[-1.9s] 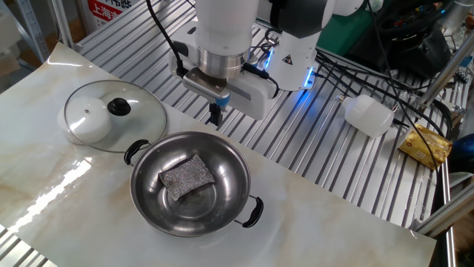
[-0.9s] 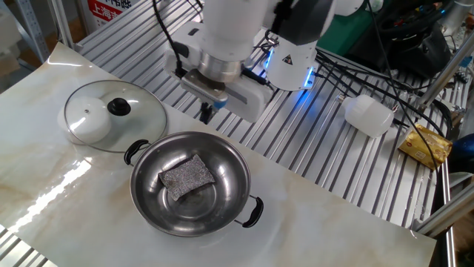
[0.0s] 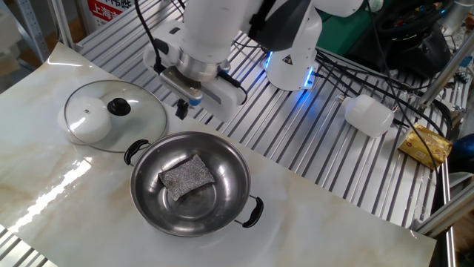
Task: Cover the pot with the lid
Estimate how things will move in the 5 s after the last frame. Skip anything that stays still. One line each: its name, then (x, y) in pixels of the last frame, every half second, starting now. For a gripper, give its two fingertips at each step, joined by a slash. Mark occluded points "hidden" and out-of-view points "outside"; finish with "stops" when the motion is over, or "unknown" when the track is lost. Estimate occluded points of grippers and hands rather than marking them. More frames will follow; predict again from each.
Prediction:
gripper: (181, 117)/(181, 117) (177, 119)/(177, 119) (173, 119)/(173, 119) (160, 112)/(160, 112) (162, 113)/(162, 113) (162, 113)/(162, 113) (152, 109)/(152, 109) (142, 105)/(142, 105) (139, 105)/(139, 105) (134, 103)/(134, 103) (130, 102)/(130, 102)

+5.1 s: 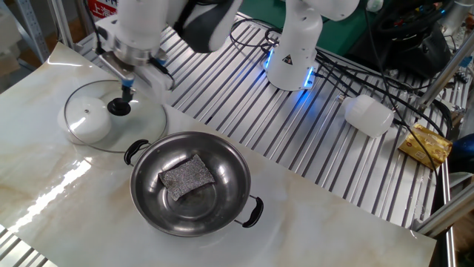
gripper: (126, 101)/(126, 101) (112, 96)/(112, 96) (116, 98)/(116, 98) (126, 100)/(126, 100) (122, 98)/(122, 98) (121, 102)/(121, 102) (121, 102)/(121, 102) (121, 102)/(121, 102) (121, 102)/(121, 102) (121, 102)/(121, 102) (116, 97)/(127, 107)

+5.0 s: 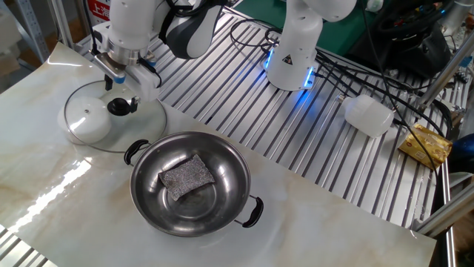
gripper: (111, 93)/(132, 112) (110, 95)/(132, 113) (111, 96)/(132, 114) (110, 97)/(131, 116) (110, 97)/(131, 116) (110, 98)/(131, 117) (110, 98)/(131, 117) (110, 98)/(131, 117) (110, 98)/(131, 117) (110, 98)/(131, 117) (116, 103)/(124, 111)

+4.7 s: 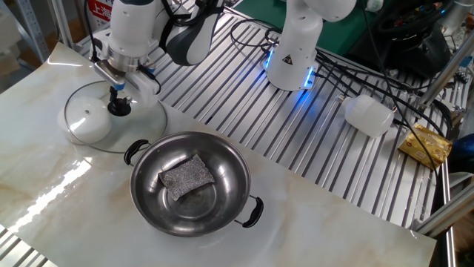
glass lid with black knob: (116, 116) (115, 111) (115, 106) (115, 99) (119, 96) (128, 101) (140, 112) (150, 123) (159, 133) stops
gripper: (110, 98)/(131, 117) (116, 103)/(124, 110) (115, 98)/(124, 105) (113, 87)/(122, 96) (116, 80)/(125, 88) (127, 86)/(137, 94) (139, 97)/(148, 105) (148, 107)/(157, 116) (154, 115)/(163, 124) (157, 118)/(166, 127) (157, 117)/(167, 126)

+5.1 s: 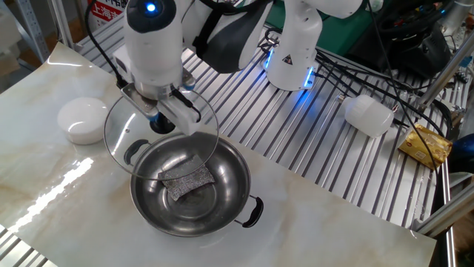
glass lid with black knob: (161, 132) (172, 141) (183, 152) (192, 168) (191, 174) (191, 178) (190, 180) stops
gripper: (157, 117)/(167, 126) (158, 119)/(168, 127) (176, 132)/(186, 141) (187, 151)/(198, 159) (187, 158)/(197, 167) (187, 161)/(197, 170) (187, 162)/(196, 172) stops

